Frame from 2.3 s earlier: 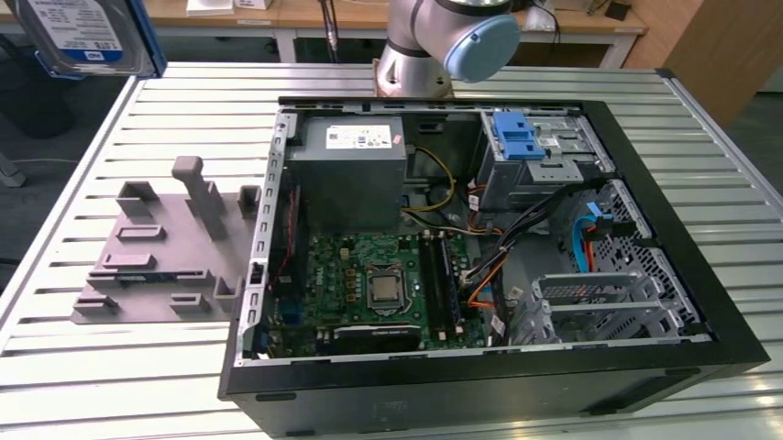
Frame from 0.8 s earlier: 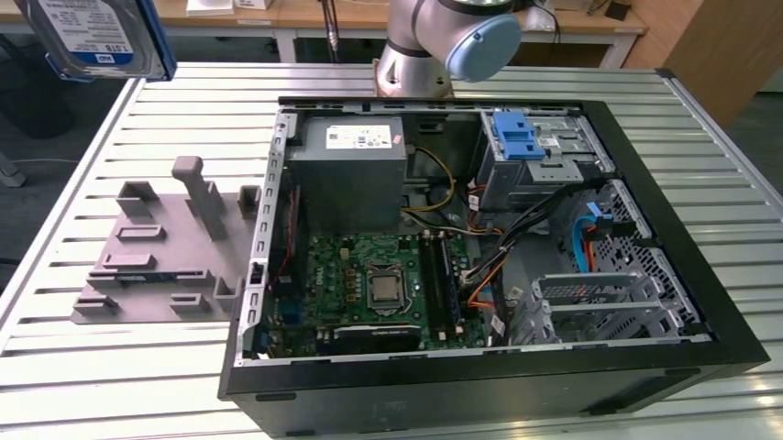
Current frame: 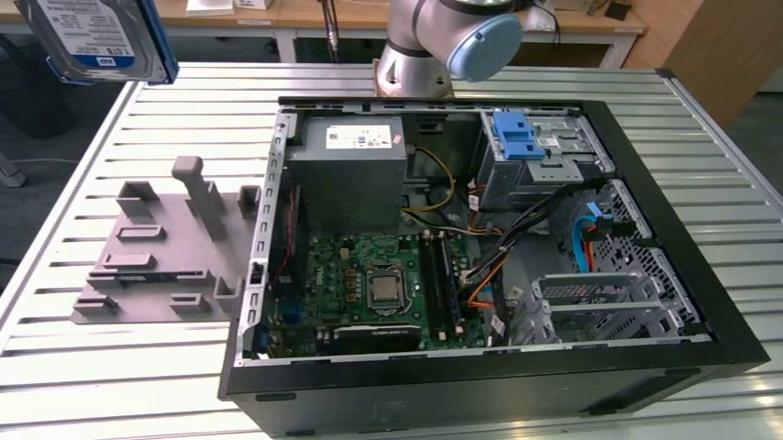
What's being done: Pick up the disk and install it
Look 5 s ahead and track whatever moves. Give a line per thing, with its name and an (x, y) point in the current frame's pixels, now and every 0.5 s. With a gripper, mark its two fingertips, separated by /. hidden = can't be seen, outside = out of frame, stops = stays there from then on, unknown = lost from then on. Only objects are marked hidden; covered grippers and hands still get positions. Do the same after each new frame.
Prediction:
hard disk in blue caddy: (93, 22) (99, 23) (104, 23) (110, 23) (116, 23) (121, 24) (125, 24) (133, 24) (138, 27) (141, 30) (143, 34)

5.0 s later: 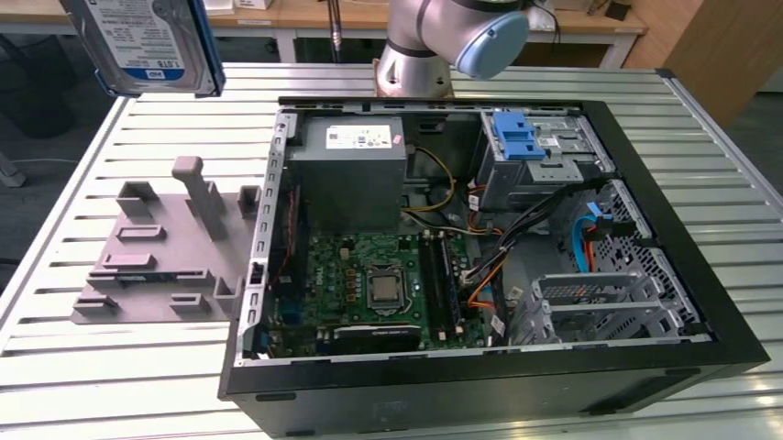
hard disk in blue caddy: (143, 34) (150, 35) (159, 36) (169, 36) (176, 38) (181, 40) (185, 42) (189, 45) (192, 48) (195, 50) (200, 51)

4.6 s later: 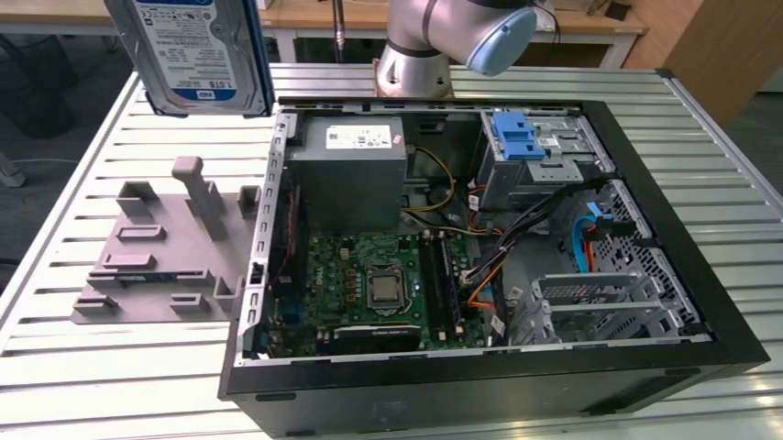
hard disk in blue caddy: (196, 50) (201, 52) (206, 53) (211, 53) (216, 54) (222, 54) (225, 54) (230, 54) (234, 54) (238, 54) (241, 54)

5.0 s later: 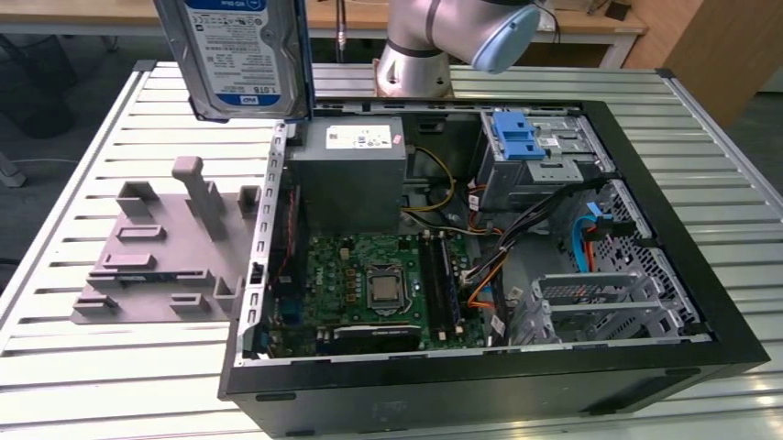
hard disk in blue caddy: (241, 54) (244, 54) (247, 54) (251, 54) (255, 54) (260, 54) (265, 54) (278, 56) (290, 58) (305, 59) (322, 61)
gripper: outside outside outside outside outside outside outside outside/(227, 1) outside/(241, 4) outside/(262, 8) outside/(277, 10)

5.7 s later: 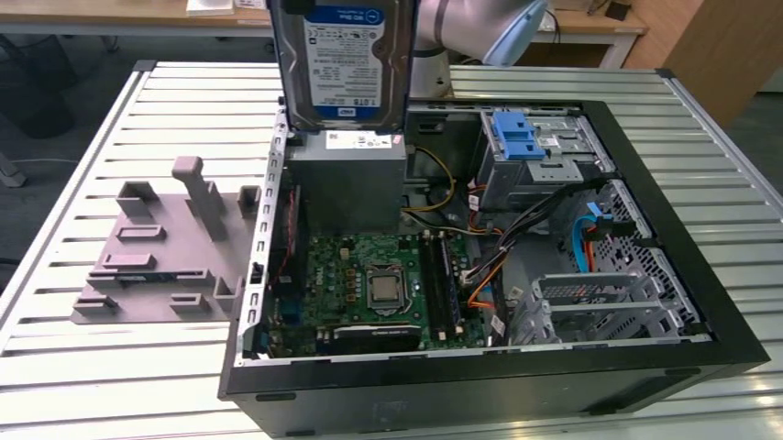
hard disk in blue caddy: (345, 62) (356, 66) (368, 69) (382, 72) (404, 73) (418, 73) (418, 73) (418, 73) (419, 77) (421, 86) (425, 99)
gripper: outside/(303, 12) outside/(316, 14) (325, 4)/(322, 21) (344, 6)/(342, 23) (374, 8)/(374, 25) (384, 9)/(385, 26) (384, 9)/(385, 26) (384, 9)/(385, 26) (384, 10)/(385, 27) (385, 19)/(386, 37) (387, 33)/(388, 53)

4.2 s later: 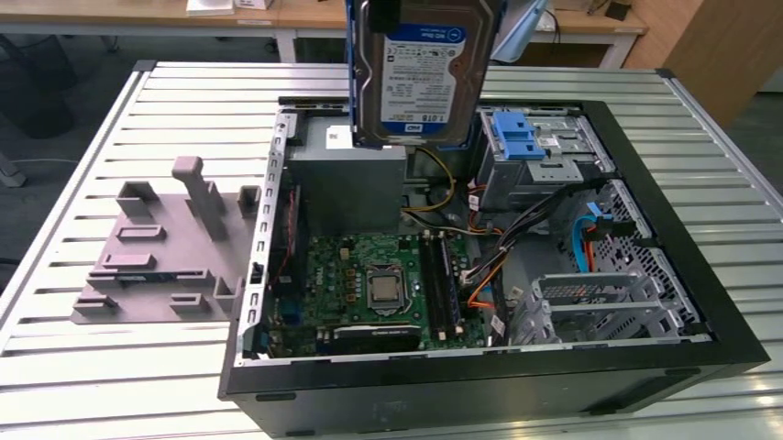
hard disk in blue caddy: (420, 78) (423, 91) (427, 104) (432, 115) (445, 119) (454, 130) (461, 144) (468, 151) (474, 157) (481, 164) (484, 173)
gripper: (385, 13)/(386, 30) (386, 25)/(387, 43) (388, 39)/(389, 59) (393, 48)/(395, 69) (409, 52)/(412, 74) (416, 61)/(419, 83) (420, 77)/(423, 100) (432, 89)/(436, 114) (441, 97)/(446, 122) (443, 108)/(448, 134) (443, 113)/(449, 140)

